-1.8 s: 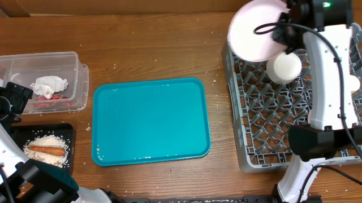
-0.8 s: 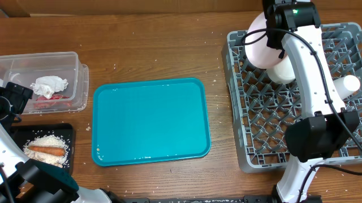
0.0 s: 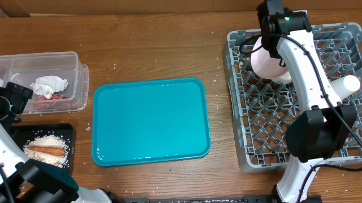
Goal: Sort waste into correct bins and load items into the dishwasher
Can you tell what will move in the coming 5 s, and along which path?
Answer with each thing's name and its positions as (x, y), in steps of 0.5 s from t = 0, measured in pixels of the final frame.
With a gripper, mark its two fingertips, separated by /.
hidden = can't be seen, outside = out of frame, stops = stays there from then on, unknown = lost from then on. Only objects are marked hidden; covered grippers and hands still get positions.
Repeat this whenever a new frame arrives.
pink plate: (270, 54) (265, 60) stops
robot's right gripper: (302, 52)/(302, 52) (260, 54)/(289, 58) (261, 57)/(296, 65) (268, 90)/(304, 95) (271, 94)/(308, 97) (291, 112)/(332, 112) (260, 102)/(292, 93) (263, 115)/(296, 104) (267, 113)/(301, 105) (259, 113)/(289, 110) (258, 115)/(287, 112)

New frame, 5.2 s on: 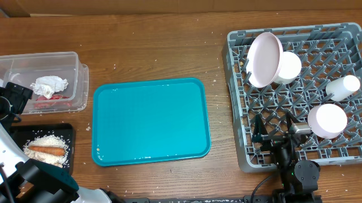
robot's left gripper: (15, 129)/(30, 99) (15, 129)/(30, 99) (15, 129)/(30, 99) (16, 129)/(30, 99) (40, 136)/(53, 105) (61, 85)/(83, 64) (73, 96)/(103, 88) (88, 98)/(122, 101) (85, 114)/(117, 112) (92, 121)/(121, 117) (92, 121)/(121, 117)

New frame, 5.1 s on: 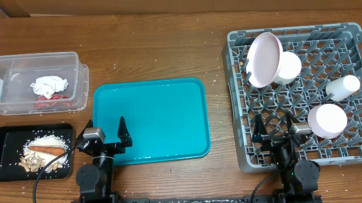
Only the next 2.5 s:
robot's right gripper: (258, 115)/(287, 112) (258, 115)/(287, 112) (267, 112)/(296, 113) stops

